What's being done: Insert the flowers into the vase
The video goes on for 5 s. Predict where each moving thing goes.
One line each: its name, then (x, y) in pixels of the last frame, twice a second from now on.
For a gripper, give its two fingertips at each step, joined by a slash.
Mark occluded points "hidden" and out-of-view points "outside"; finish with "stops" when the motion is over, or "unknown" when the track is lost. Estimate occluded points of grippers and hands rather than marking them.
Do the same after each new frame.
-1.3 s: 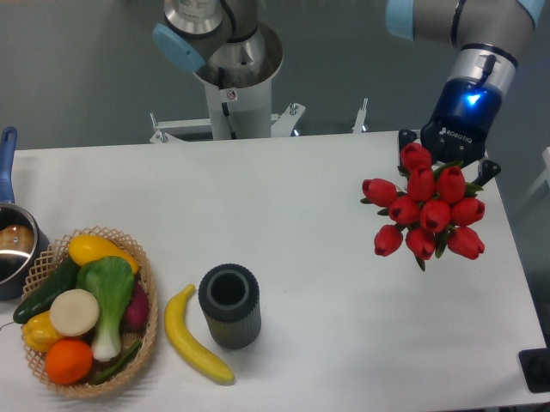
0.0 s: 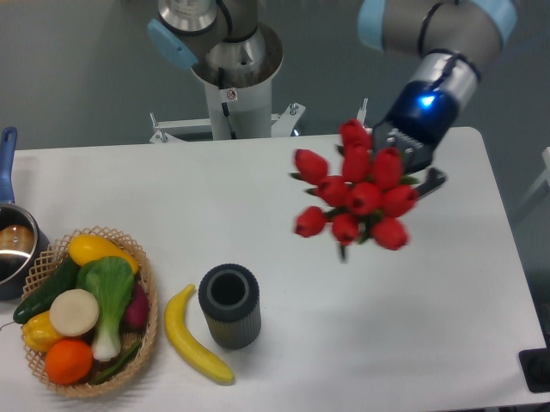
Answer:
red tulip bouquet: (356, 193) (267, 188) (195, 188) (176, 199) (180, 211) (191, 229) (204, 248) (216, 268) (216, 275) (220, 274) (223, 273)
gripper: (364, 221)/(339, 205) (265, 230)/(245, 210) (211, 233)/(195, 211) (197, 245)/(182, 223) (195, 256)/(181, 233) (220, 269)/(205, 246) (231, 289)/(216, 267) (228, 298)/(214, 277) (227, 300)/(213, 280) (230, 304)/(212, 277) (242, 307)/(212, 264)

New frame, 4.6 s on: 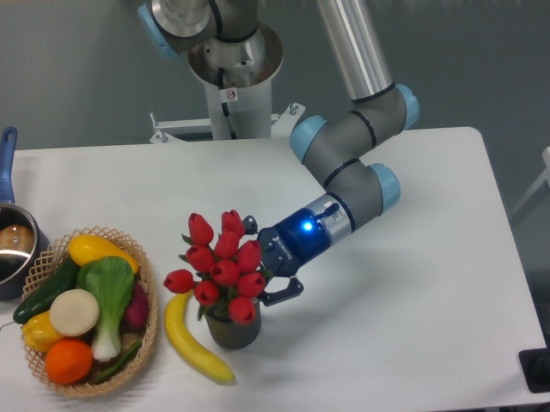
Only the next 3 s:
red tulip bouquet: (220, 274) (224, 273) (227, 271) (220, 270) (212, 266) stops
gripper: (232, 305)/(212, 275) (242, 307)/(212, 264) (244, 305)/(211, 258) (257, 287)/(221, 243) (262, 283)/(225, 241) (307, 260)/(266, 226) (451, 182)/(396, 169)

